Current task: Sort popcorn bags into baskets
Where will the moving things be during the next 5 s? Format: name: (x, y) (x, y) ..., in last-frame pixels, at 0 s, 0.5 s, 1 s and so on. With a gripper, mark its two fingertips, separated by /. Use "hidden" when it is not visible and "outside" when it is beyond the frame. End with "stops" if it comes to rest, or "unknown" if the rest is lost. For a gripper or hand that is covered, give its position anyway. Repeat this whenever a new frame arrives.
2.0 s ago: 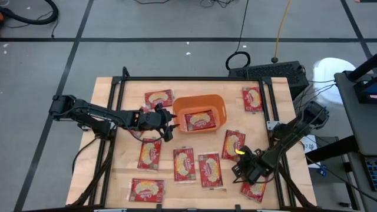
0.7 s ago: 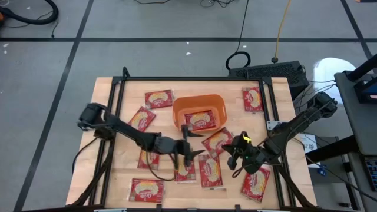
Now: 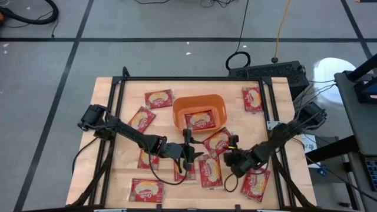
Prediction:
red popcorn bag: (218, 142) (216, 143) (215, 143) (214, 142) (213, 141) (208, 129) (205, 120) (204, 113) (201, 114) (200, 114) (195, 118)
robot's left gripper: (204, 143)/(204, 152) (204, 142)/(204, 151) (203, 146)/(202, 157) (206, 141)/(206, 151) (207, 145)/(207, 146) (202, 134)/(201, 135) (193, 104)/(193, 106) (198, 111)/(197, 113) (199, 115)/(199, 116) stops
robot's right gripper: (223, 152)/(222, 147) (219, 149)/(219, 148) (216, 150)/(216, 150) (213, 148)/(213, 148) (213, 146)/(213, 146) (224, 133)/(225, 129) (226, 126)/(228, 122) (227, 128)/(228, 125) stops

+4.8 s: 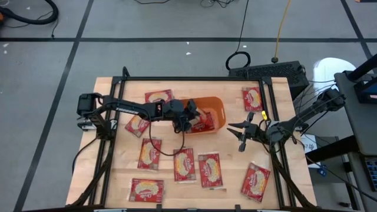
robot's left gripper: (200, 114)/(198, 116) (200, 114)/(196, 117) (199, 112)/(196, 117) (179, 93)/(181, 101) (175, 105)/(177, 109) (174, 112)/(175, 115) (174, 115)/(175, 119) stops
robot's right gripper: (227, 128)/(228, 125) (227, 129)/(228, 125) (227, 129)/(228, 125) (228, 126)/(229, 123) (231, 111)/(234, 108) (231, 105)/(233, 103) (245, 108)/(247, 106) (245, 113)/(251, 112) (241, 111)/(249, 108) (243, 113)/(248, 111) (246, 112)/(246, 112)

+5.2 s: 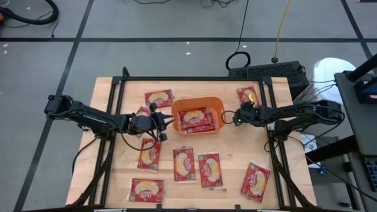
red popcorn bag: (249, 98) (246, 97) (240, 98) (240, 104) (241, 108) (239, 115) (238, 125) (241, 138) stops
robot's left gripper: (174, 116)/(175, 120) (173, 116)/(175, 120) (173, 116)/(175, 120) (173, 116)/(175, 120) (176, 114)/(178, 117) (188, 116)/(189, 120) (208, 123)/(209, 132) (225, 131)/(227, 146) (220, 137)/(222, 149) (217, 139)/(218, 148) (216, 141)/(217, 150)
robot's right gripper: (245, 112)/(245, 112) (241, 102)/(241, 102) (239, 91)/(239, 91) (238, 97)/(238, 97) (236, 101)/(236, 101) (232, 108)/(232, 108) (232, 121)/(232, 121) (231, 130)/(231, 130) (240, 143)/(241, 143) (239, 155)/(242, 148) (242, 152)/(243, 149)

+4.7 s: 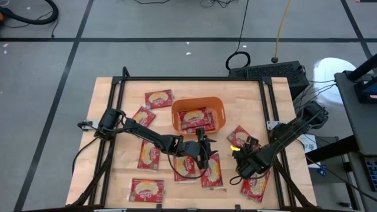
red popcorn bag: (243, 140) (243, 139) (243, 137) (243, 136) (241, 137) (238, 140) (235, 143) (233, 144) stops
robot's left gripper: (217, 141)/(218, 150) (217, 140)/(217, 149) (217, 138)/(218, 147) (217, 139)/(218, 148) (217, 139)/(218, 147) (222, 146)/(220, 156) (224, 142)/(223, 151) (226, 144)/(225, 147) (224, 148)/(223, 152) stops
robot's right gripper: (239, 155)/(241, 149) (242, 148)/(243, 148) (243, 147)/(243, 146) (245, 148)/(247, 143) (245, 145)/(245, 145) (239, 147)/(239, 147) (238, 149)/(238, 149) (235, 152)/(235, 152) (231, 158)/(231, 155) (232, 152)/(232, 152) (232, 152)/(232, 152)

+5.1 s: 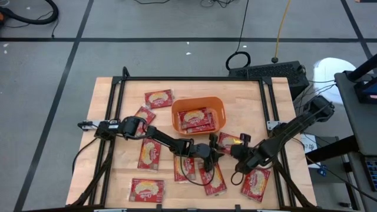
red popcorn bag: (232, 144) (232, 144) (231, 143) (229, 143) (228, 145) (226, 145) (223, 145) (220, 145) (213, 144) (209, 136) (203, 117)
robot's left gripper: (223, 151)/(222, 155) (223, 147)/(221, 154) (222, 146)/(221, 154) (224, 145)/(223, 152) (225, 144)/(224, 148) (224, 149)/(224, 151) (222, 143)/(222, 144) (222, 144)/(221, 146) (206, 134)/(205, 143) (172, 112)/(174, 118) (166, 106)/(169, 111)
robot's right gripper: (232, 152)/(232, 152) (234, 158)/(234, 156) (236, 153)/(236, 151) (236, 152)/(236, 152) (234, 152)/(234, 152) (232, 150)/(233, 146) (228, 150)/(229, 144) (227, 146)/(227, 145) (222, 146)/(222, 145) (212, 135)/(212, 134) (203, 116)/(203, 116)

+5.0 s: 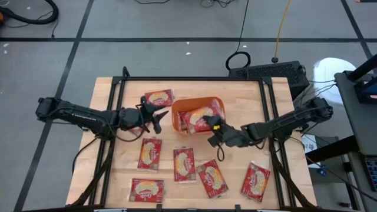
red popcorn bag: (203, 117) (197, 113) (195, 114) (194, 116) stops
robot's left gripper: (166, 106)/(169, 111) (166, 105)/(169, 110) (166, 106)/(169, 110) (166, 105)/(169, 110) (167, 106)/(169, 111) (167, 109)/(169, 114) (167, 109)/(169, 114) (166, 110)/(168, 115) (159, 117)/(162, 121) (154, 132)/(156, 136) (150, 135)/(152, 139)
robot's right gripper: (203, 116)/(203, 116) (197, 110)/(196, 109) (195, 113)/(195, 112) (192, 116)/(192, 115) (192, 117)/(192, 116) (195, 115)/(195, 113) (195, 120)/(195, 116) (194, 119)/(195, 114) (194, 134)/(194, 129) (201, 158)/(202, 153) (202, 165)/(202, 159)

